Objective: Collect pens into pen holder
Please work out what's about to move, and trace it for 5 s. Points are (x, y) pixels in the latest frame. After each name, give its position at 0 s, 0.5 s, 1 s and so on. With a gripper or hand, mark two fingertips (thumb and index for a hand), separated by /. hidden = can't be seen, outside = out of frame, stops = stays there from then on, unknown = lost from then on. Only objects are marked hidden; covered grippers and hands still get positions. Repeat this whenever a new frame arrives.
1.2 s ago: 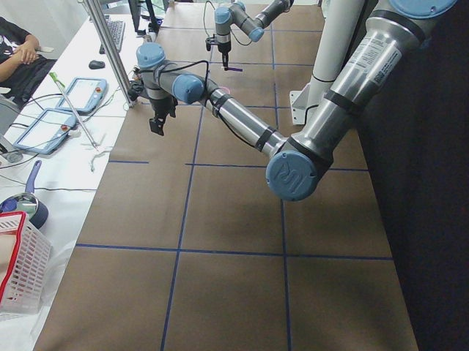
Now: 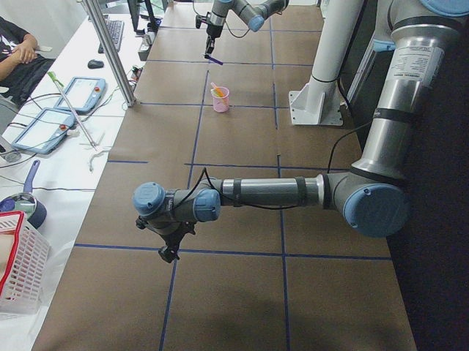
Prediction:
purple pen: (214, 60) (213, 66) (212, 72) (212, 78) (212, 82) (214, 86) (217, 88) (218, 90) (220, 92) stops
robot's left gripper: (178, 256)/(192, 233) (188, 268)/(202, 245) (188, 270)/(202, 246) (188, 270)/(202, 247) (193, 272)/(207, 249) (201, 268)/(215, 245) (201, 267)/(215, 244) (201, 267)/(215, 244) (200, 266)/(214, 243) (200, 264)/(214, 241) (205, 261)/(218, 237)
robot's right gripper: (207, 59)/(206, 58) (202, 56)/(201, 54) (202, 59)/(202, 58) (202, 75)/(202, 73) (202, 79)/(202, 77) (205, 81)/(204, 79) (209, 85)/(209, 83) (210, 85)/(209, 78) (207, 70)/(206, 62) (204, 52)/(204, 44) (206, 35)/(204, 27)

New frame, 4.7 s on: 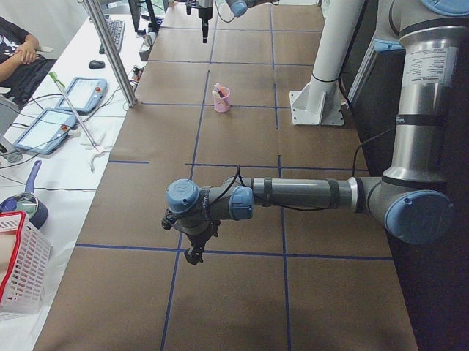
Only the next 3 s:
hand on the left: (36, 53)/(32, 62) (34, 52)/(34, 60) (32, 51)/(35, 57) (28, 45)/(34, 50) (20, 28)/(25, 33) (20, 23)/(26, 29) (28, 28)/(33, 35)
hand on the right: (20, 47)/(15, 53) outside outside outside (10, 22)/(4, 18) outside outside
robot's right gripper: (204, 43)/(203, 35) (209, 27)/(206, 19) (222, 15)/(218, 8) (232, 4)/outside outside outside outside

